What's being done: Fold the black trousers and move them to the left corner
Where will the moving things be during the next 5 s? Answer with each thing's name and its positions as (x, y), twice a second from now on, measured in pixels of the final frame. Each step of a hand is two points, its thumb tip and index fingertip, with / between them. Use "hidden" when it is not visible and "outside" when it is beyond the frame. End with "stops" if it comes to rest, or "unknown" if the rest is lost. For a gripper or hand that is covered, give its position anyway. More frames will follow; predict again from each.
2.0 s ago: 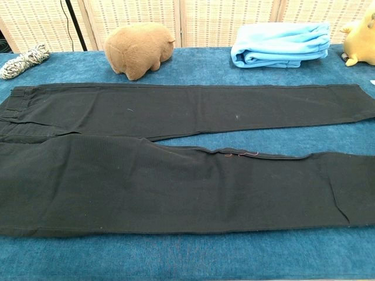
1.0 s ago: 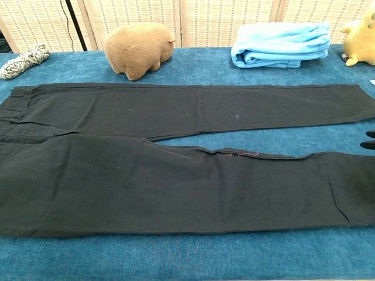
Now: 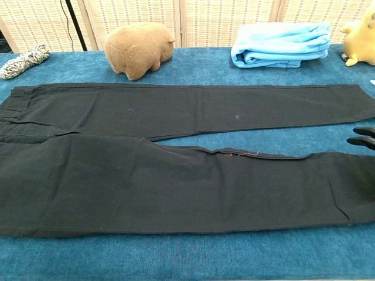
right robot hand: (374, 202)/(347, 140) (374, 202)/(369, 182) (374, 201)/(373, 190) (374, 199)/(372, 189) (374, 196)/(371, 187) (374, 194)/(371, 185) (374, 192)/(371, 183) (374, 191)/(371, 182) (374, 192)/(370, 183) (374, 192)/(370, 183) (370, 179)/(364, 170)

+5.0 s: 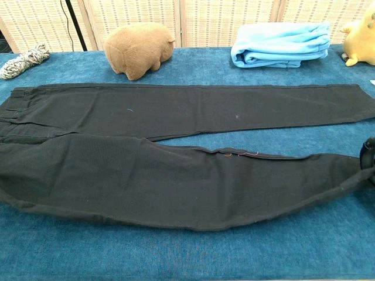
black trousers: (179, 154) (179, 136) (180, 124) (183, 117) (182, 114) (180, 111) (177, 108) stops
left robot hand: outside outside outside outside (4, 85)/(7, 76) (13, 77)/(14, 69) (13, 72)/(15, 64) (18, 76)/(19, 67) (19, 76)/(20, 67) (17, 74)/(18, 66) (14, 69)/(16, 62)
right robot hand: (370, 179)/(364, 170) (362, 140)/(360, 132) (349, 117)/(349, 107) (345, 107)/(345, 97) (343, 100)/(342, 90) (344, 94)/(343, 85) (350, 90)/(349, 81) (345, 90)/(344, 82) (333, 92)/(331, 83) (330, 95)/(316, 73) (338, 94)/(325, 42)

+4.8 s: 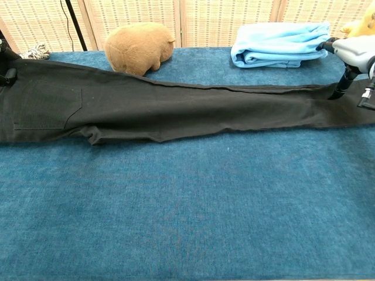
left robot hand: (13, 70)/(15, 63) (16, 68)/(17, 60) (17, 67)/(18, 59) (25, 72)/(30, 49) (32, 78)/(41, 39) (36, 82)/(46, 35) outside outside (0, 133)/(8, 91) (4, 133)/(19, 93) (8, 131)/(24, 95)
right robot hand: (329, 98)/(317, 49) (353, 88)/(338, 32) (373, 84)/(358, 26) (374, 83)/(363, 26) (374, 82)/(367, 25) (374, 81)/(367, 23) outside outside outside outside outside

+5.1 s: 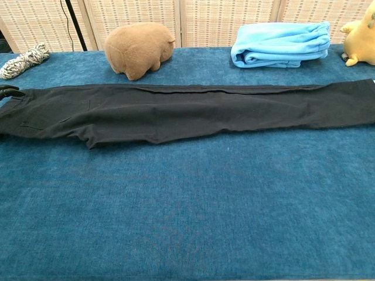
black trousers: (180, 112) (180, 112) (178, 112) (166, 112) (144, 114) (130, 119) (141, 119) (154, 114) (190, 115) (198, 116) (200, 119)
left robot hand: (8, 131)/(25, 95) (8, 132)/(24, 108) (8, 131)/(16, 124) outside outside outside outside (73, 32)/(82, 30) (178, 40)/(186, 37) (225, 47)/(236, 40) (225, 37)/(252, 7)

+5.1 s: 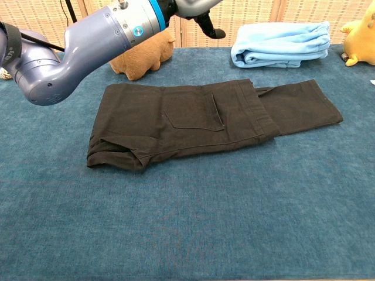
black trousers: (200, 120) (200, 120) (200, 120) (200, 120) (200, 120) (200, 120) (200, 120) (200, 120) (200, 120) (199, 119) (191, 119)
left robot hand: (224, 35)/(255, 0) (165, 55)/(196, 0) (52, 104)/(95, 42) (57, 140)/(108, 95) (78, 143)/(114, 121) (93, 140)/(123, 123) (100, 140)/(130, 124) (98, 143)/(134, 119) (103, 139)/(139, 121) (101, 136)/(129, 126) (92, 130)/(112, 121)

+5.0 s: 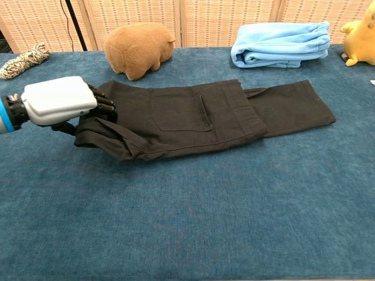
black trousers: (191, 119) (141, 124) (105, 129) (103, 131) (127, 127) (148, 125) (159, 126) (166, 127) stops
left robot hand: (92, 130)/(112, 121) (33, 128)/(51, 122) outside (15, 95)/(29, 94) (66, 82)/(79, 83) (132, 86)/(143, 89) (173, 92)/(184, 95) (193, 87)/(233, 68) (161, 87)/(210, 46) (106, 109)/(144, 74) (92, 141)/(128, 115)

